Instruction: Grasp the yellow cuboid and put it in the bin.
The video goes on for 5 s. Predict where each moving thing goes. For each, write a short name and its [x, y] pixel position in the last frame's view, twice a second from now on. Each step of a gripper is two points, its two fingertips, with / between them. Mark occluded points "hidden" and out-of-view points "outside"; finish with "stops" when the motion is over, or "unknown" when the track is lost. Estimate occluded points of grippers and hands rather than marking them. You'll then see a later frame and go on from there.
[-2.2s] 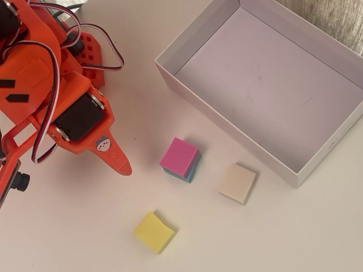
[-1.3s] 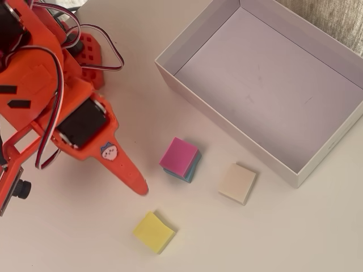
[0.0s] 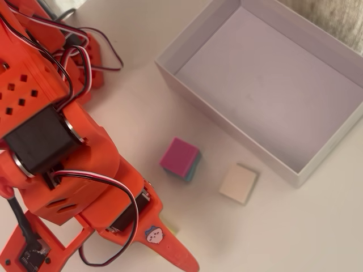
yellow cuboid: [154, 232] [154, 232] [154, 232] [154, 232] [154, 232] [150, 230] [149, 237] [192, 142] [241, 87] [273, 106] [299, 121]
gripper: [135, 205]/[189, 267] [132, 201]/[184, 260] [131, 206]/[181, 267] [135, 202]/[177, 250] [136, 205]/[169, 242] [136, 207]/[151, 225] [140, 222]/[152, 237] [189, 156]/[208, 160] [225, 70]/[244, 61] [259, 65]/[328, 19] [240, 163]/[293, 134]

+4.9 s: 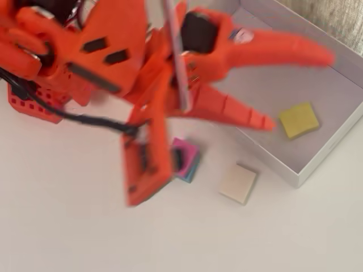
gripper: [273, 127]/[336, 86] [148, 176]/[185, 189] [138, 166]/[160, 176] [140, 161]/[140, 161] stops

